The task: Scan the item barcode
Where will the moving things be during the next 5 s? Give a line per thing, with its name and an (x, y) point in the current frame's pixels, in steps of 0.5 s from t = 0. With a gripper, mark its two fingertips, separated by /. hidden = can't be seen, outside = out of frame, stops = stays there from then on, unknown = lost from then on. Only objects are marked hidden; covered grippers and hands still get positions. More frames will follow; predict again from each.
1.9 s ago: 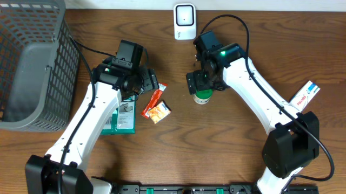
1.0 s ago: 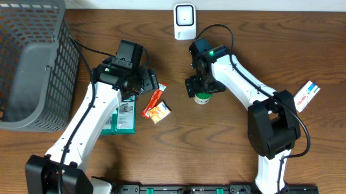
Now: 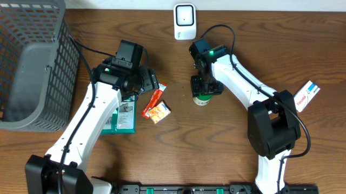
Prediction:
white jar with green lid: (202, 97) (204, 95) (204, 95) (204, 95) (204, 95) (203, 95) (203, 95) (203, 95) (203, 95) (204, 95) (204, 85)
robot's right gripper: (196, 95)/(209, 94) (194, 98)/(216, 90) (193, 91)/(215, 88) (195, 95)/(211, 93) (196, 97)/(216, 91) (192, 95)/(213, 95) (196, 94)/(211, 93) (193, 94)/(217, 91) (193, 95)/(213, 92) (195, 96)/(211, 93) (195, 84)/(211, 81)

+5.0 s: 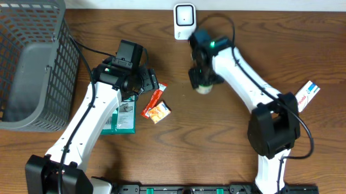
white jar with green lid: (204, 85) hidden (190, 5) (187, 6) (187, 7) (187, 6) (199, 12) (232, 35) (261, 74) (287, 96) (295, 97)
robot's right gripper: (195, 84)/(211, 81) (184, 18)/(203, 13) (181, 1)/outside (178, 11)/(193, 9) (182, 13)/(197, 11) (180, 6)/(195, 4) (184, 5)/(201, 1) (231, 59)/(249, 59) (259, 84)/(275, 89) (281, 94)/(295, 101) (286, 94)/(300, 103)

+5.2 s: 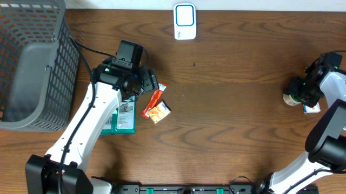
small orange packet: (159, 112) (159, 112) (159, 112) (159, 112) (159, 112) (159, 112) (159, 112) (160, 113) (165, 115) (179, 115) (184, 115)
robot's left gripper: (134, 89)/(155, 83) (134, 89)/(155, 83) (134, 89)/(155, 83) (134, 89)/(155, 83) (134, 88)/(155, 81) (136, 95)/(137, 95) (140, 113)/(141, 113) (146, 107)/(147, 106) (157, 115)/(158, 115) (176, 113)/(177, 112) (174, 111)/(175, 111)
robot's right gripper: (286, 92)/(300, 100) (283, 89)/(301, 100) (284, 77)/(308, 90) (232, 66)/(251, 69) (179, 86)/(184, 85) (171, 96)/(181, 93) (172, 103)/(181, 101) (175, 110)/(184, 108) (188, 110)/(197, 109) (203, 106)/(212, 107) (200, 109)/(206, 110)

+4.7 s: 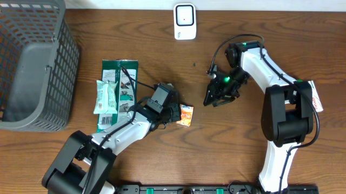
small orange packet: (185, 115) (184, 115) (184, 116) (183, 118) (184, 118) (187, 118) (196, 104) (187, 104) (186, 108) (206, 99) (210, 86)
robot's left gripper: (176, 112)/(177, 112) (174, 109)/(175, 109) (170, 110)/(171, 110) (171, 110)/(172, 110) (171, 110)/(172, 110) (168, 108)/(169, 108) (151, 103)/(152, 103) (148, 105)/(150, 104) (139, 105)/(141, 105) stops
robot's right gripper: (205, 105)/(212, 106) (196, 111)/(202, 112) (187, 108)/(190, 108) (185, 109)/(190, 109) (184, 120)/(189, 120) (188, 120)/(188, 120) (203, 104)/(203, 104) (188, 107)/(188, 107) (187, 111)/(187, 111) (213, 101)/(213, 101) (213, 86)/(213, 86)

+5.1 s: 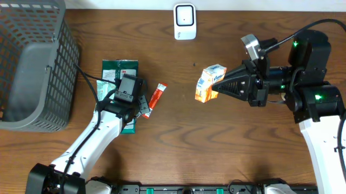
small orange packet: (210, 84) (212, 71) (203, 79) (203, 70) (202, 22) hidden hidden hidden (246, 39) (262, 65) (256, 91)
robot's left gripper: (137, 105)/(139, 104) (136, 105)/(139, 104) (118, 88)/(122, 85) (92, 89)/(99, 83) (84, 91)/(101, 77) stops
robot's right gripper: (213, 84)/(213, 84) (215, 74)/(215, 74) (205, 84)/(205, 84) (221, 82)/(222, 82) (209, 21)/(209, 21) (199, 12)/(200, 12) (184, 11)/(184, 11) (209, 14)/(209, 14) (263, 41)/(263, 41) (264, 69)/(265, 69) (259, 92)/(259, 92)

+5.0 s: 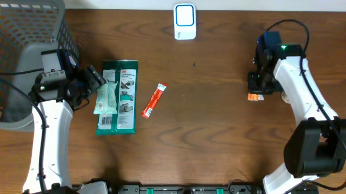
small orange packet: (256, 91) (265, 97) (269, 101) (270, 102) (278, 102) (281, 102) hidden hidden hidden hidden hidden
robot's right gripper: (259, 92)/(259, 92) (250, 96)/(268, 96) (249, 96)/(267, 96) (255, 94)/(255, 94) (266, 102)/(272, 103) (223, 89)/(241, 94) (206, 92)/(224, 92) (205, 92)/(223, 92) (205, 92)/(223, 92) (205, 92)/(223, 92) (191, 95)/(209, 92)

